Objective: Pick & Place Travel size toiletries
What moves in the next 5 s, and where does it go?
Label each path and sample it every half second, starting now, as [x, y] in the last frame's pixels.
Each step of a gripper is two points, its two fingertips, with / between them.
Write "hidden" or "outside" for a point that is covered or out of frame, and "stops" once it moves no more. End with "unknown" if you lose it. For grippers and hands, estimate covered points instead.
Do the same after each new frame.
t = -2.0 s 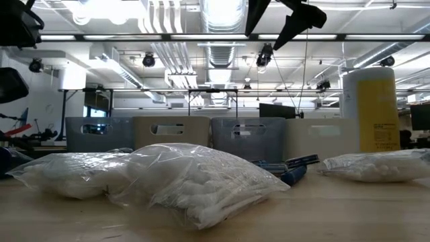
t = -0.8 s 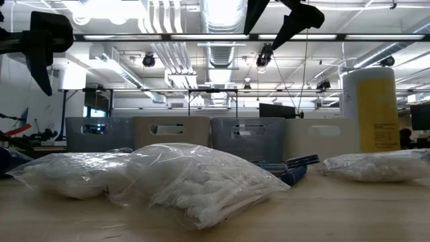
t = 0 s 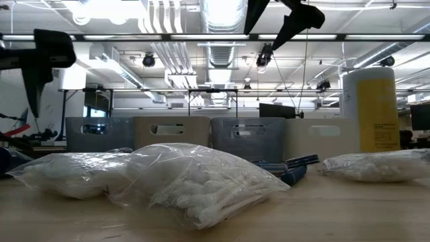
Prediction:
dark blue toiletry tube: [7, 163] [7, 163] [7, 163] [5, 162] [13, 141] [58, 83] [94, 79] [119, 101] hidden hidden hidden
robot's left gripper: [34, 108]/outside [36, 132]/outside [37, 151]/outside [19, 164]/outside [31, 142]/outside [87, 79]/[83, 75] [106, 80]/[116, 76] [124, 103]/[134, 100] [118, 121]/[133, 119] [124, 92]/[136, 85] [116, 85]/[131, 74]
robot's right gripper: [246, 37]/[272, 51] [247, 38]/[272, 51] [248, 40]/[273, 53] [248, 39]/[274, 53] [249, 37]/[274, 51] [250, 38]/[274, 51] [261, 43]/[282, 53] stops

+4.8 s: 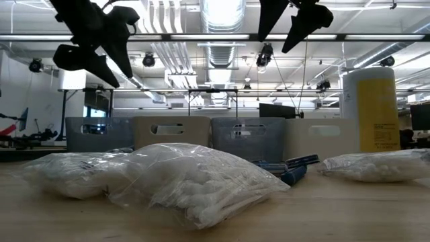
dark blue toiletry tube: [109, 159] [109, 159] [109, 159] [109, 159] hidden [96, 61] [101, 83] hidden hidden hidden hidden
robot's left gripper: [119, 84]/[132, 75] [111, 102]/[128, 90] [106, 143]/[127, 131] [100, 170]/[122, 161] [96, 166]/[109, 162] [110, 77]/[121, 69] [109, 88]/[118, 85] [115, 109]/[125, 106] [121, 112]/[137, 105] [128, 69]/[140, 50] [120, 75]/[130, 44]
robot's right gripper: [260, 43]/[283, 53] [261, 46]/[284, 55] [269, 56]/[290, 64] [270, 55]/[291, 63] stops

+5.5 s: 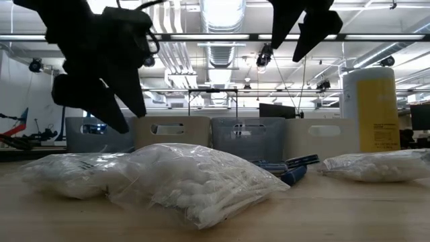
clear bag of cotton swabs: hidden hidden hidden hidden [148, 168] [148, 168] [148, 168] [148, 168] [139, 163] [149, 139] [164, 119]
clear bag of cotton swabs: [75, 175] [75, 175] [72, 176] [65, 177] [58, 179] [55, 180] [54, 180] [54, 180] [36, 188] [34, 192] [37, 192]
clear bag of cotton swabs: [193, 184] [193, 184] [193, 184] [192, 185] [191, 185] [191, 186] [191, 186] [191, 186] [191, 183] [204, 181] [203, 186]
robot's left gripper: [126, 127]/[144, 111] [141, 138]/[157, 125] [147, 151]/[161, 138] [143, 149]/[153, 138] [116, 143]/[119, 129] [142, 138]/[148, 130] [142, 143]/[146, 132] [155, 137]/[161, 130] [133, 173]/[134, 163] [141, 160]/[141, 160] [168, 62]/[168, 62]

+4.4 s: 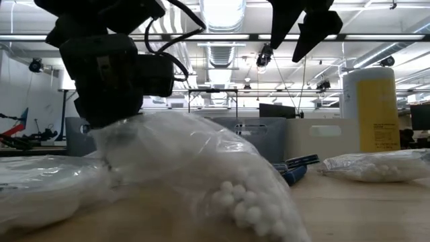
clear bag of cotton swabs: [146, 143] [161, 123] [176, 103] [179, 105] [176, 121] [173, 137] stops
clear bag of cotton swabs: [34, 192] [36, 192] [39, 192] [40, 192] [40, 192] [40, 192] [40, 192] [40, 192] [43, 194] [57, 157] [139, 86]
clear bag of cotton swabs: [204, 180] [203, 185] [201, 189] [201, 191] [201, 191] [201, 191] [201, 191] [201, 191] [212, 192] stops
robot's left gripper: [137, 167]/[138, 165] [160, 88]/[160, 88] [163, 56]/[163, 56] [170, 114]/[173, 113] [169, 106]/[182, 101] [118, 77]/[113, 50] [9, 130]/[26, 95] outside/[33, 143] [21, 188]/[46, 155] [56, 151]/[57, 150] [143, 52]/[144, 52]

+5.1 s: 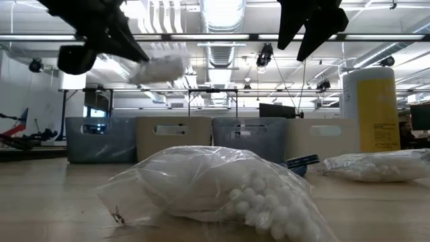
clear bag of cotton swabs: [159, 70] [172, 103] [172, 133] [172, 143] stops
robot's left gripper: [146, 60]/[146, 59] [161, 92]/[162, 92] [162, 111]/[171, 107] [159, 75]/[171, 62] [148, 49]/[158, 27] [142, 43]/[153, 7] [92, 119]/[107, 78] [83, 135]/[95, 98] [74, 136]/[72, 99] [116, 147]/[133, 105] [155, 185]/[191, 144]
robot's right gripper: [280, 51]/[298, 61] [279, 50]/[299, 62] [279, 50]/[299, 62] [281, 54]/[300, 65] [285, 42]/[302, 64] outside/[300, 45] outside/[278, 50] outside/[256, 30] outside outside/[272, 5] outside/[342, 71]

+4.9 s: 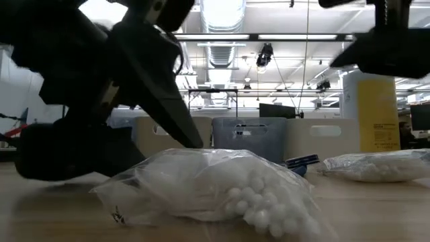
clear bag of cotton swabs: [214, 192] [225, 192] [229, 175] [199, 98] [180, 78] [180, 113] [172, 131] stops
clear bag of cotton swabs: [378, 166] [378, 166] [378, 166] [378, 166] [378, 166] [378, 166] [378, 166] [378, 166] [378, 166] [376, 166] [368, 168]
robot's left gripper: [154, 183]/[187, 140] [196, 168]/[227, 127] [218, 151]/[221, 146] [199, 55]/[199, 55] [170, 62]/[170, 62] [177, 106]/[178, 106] [170, 114]/[184, 107] [157, 116]/[174, 109] [173, 80]/[190, 67] [163, 64]/[182, 44] [162, 63]/[180, 43]
robot's right gripper: outside/[334, 64] outside/[348, 81] outside/[349, 84] outside/[300, 32] outside/[273, 9] outside/[297, 43] [297, 8]/[316, 59] [356, 60]/[380, 93] [401, 123]/outside [363, 141]/[401, 173] [354, 155]/[383, 182]

